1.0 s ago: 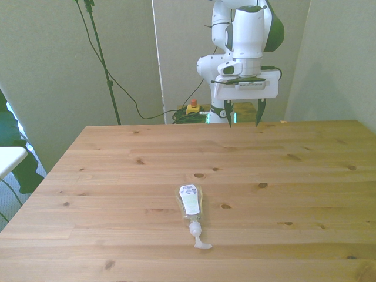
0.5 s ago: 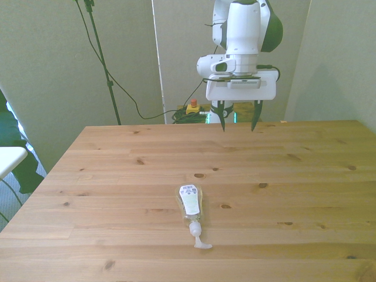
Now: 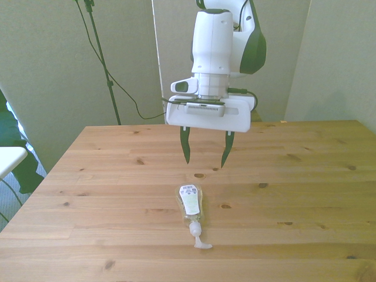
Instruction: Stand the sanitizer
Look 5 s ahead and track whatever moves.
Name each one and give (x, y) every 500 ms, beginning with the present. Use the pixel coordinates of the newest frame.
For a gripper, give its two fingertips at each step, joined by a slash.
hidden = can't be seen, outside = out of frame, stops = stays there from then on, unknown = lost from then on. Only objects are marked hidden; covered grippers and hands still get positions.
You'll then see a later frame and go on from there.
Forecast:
clear sanitizer pump bottle: (192, 211) (192, 211) (192, 211) (192, 211) (192, 211) (192, 212) (196, 213) (223, 215) (237, 205) (240, 193) (241, 192)
robot gripper: (188, 164)/(222, 168) (177, 195)/(213, 202) (178, 223)/(216, 231) (177, 234)/(214, 242) (177, 239)/(211, 246) (181, 237)/(203, 242) (189, 235)/(202, 237) (210, 232)/(224, 235) (222, 213)/(237, 216) (227, 188)/(241, 193) (230, 183)/(244, 188)

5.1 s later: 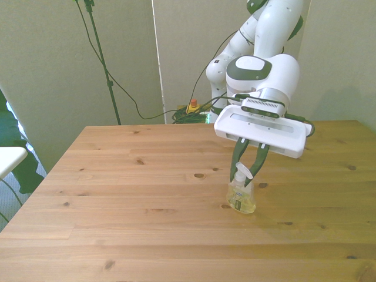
robot gripper: (231, 182)/(245, 187) (234, 183)/(247, 188) (233, 182)/(249, 188) (232, 175)/(259, 185) (225, 171)/(260, 184) (229, 171)/(265, 183) (237, 169)/(273, 181) (248, 167)/(282, 177) (264, 166)/(294, 167) (270, 157)/(295, 154) (265, 145)/(288, 139)

